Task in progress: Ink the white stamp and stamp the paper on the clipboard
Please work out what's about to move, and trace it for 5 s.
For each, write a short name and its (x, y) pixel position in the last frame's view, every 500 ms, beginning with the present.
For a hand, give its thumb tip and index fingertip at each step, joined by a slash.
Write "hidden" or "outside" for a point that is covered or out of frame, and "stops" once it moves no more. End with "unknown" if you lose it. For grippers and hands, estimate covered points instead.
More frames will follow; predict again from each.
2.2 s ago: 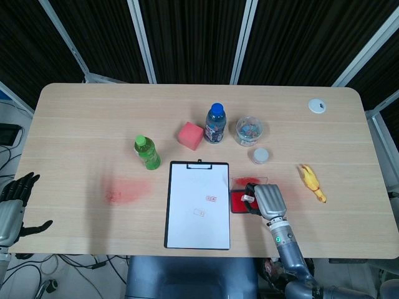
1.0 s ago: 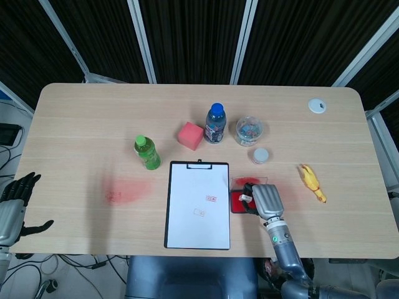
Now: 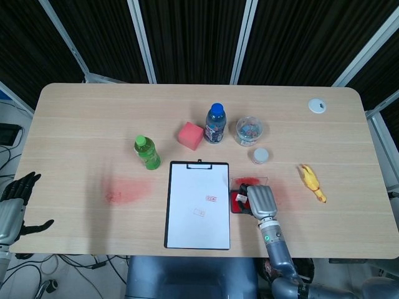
white stamp: (241, 199) (239, 197) (243, 197) (247, 197) (247, 196) (247, 196) (247, 197) (238, 196) (221, 202) (211, 208) (209, 208)
right robot hand: (239, 202)/(241, 192) (237, 200)/(240, 191) (241, 200)/(243, 191) (245, 200)/(247, 191) (245, 199)/(247, 190) (245, 199)/(248, 190) (246, 199)/(248, 191) (236, 199)/(238, 190) (220, 204)/(222, 196) (209, 210)/(211, 201) (207, 211)/(209, 202)

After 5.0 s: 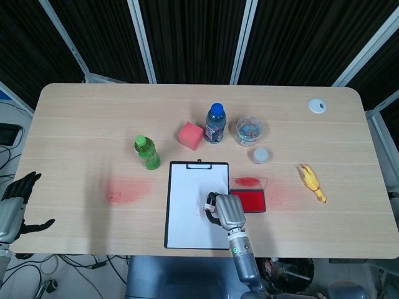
white stamp: (209, 208) (210, 207) (210, 207) (210, 207) (211, 207) (211, 207) (211, 208) (211, 208) (212, 200) (230, 196) (245, 205)
right robot hand: (207, 211)/(209, 202) (208, 209)/(210, 201) (208, 209)/(211, 200) (209, 210)/(211, 201) (209, 210)/(211, 201) (209, 210)/(211, 201) (209, 211)/(211, 202) (209, 211)/(211, 202) (211, 202)/(213, 193) (228, 198)/(231, 189) (243, 208)/(246, 199)

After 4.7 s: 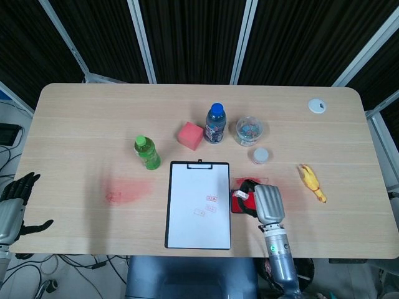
white stamp: (241, 196) (248, 211) (250, 221) (253, 221) (255, 221) stops
right robot hand: (239, 198)/(242, 189) (246, 214)/(249, 205) (248, 223)/(252, 215) (250, 223)/(254, 215) (252, 223)/(256, 214) (253, 224)/(256, 215) (253, 225)/(257, 215) (254, 226)/(256, 217) (254, 226)/(256, 216) (255, 226)/(255, 214) (254, 231)/(260, 198)

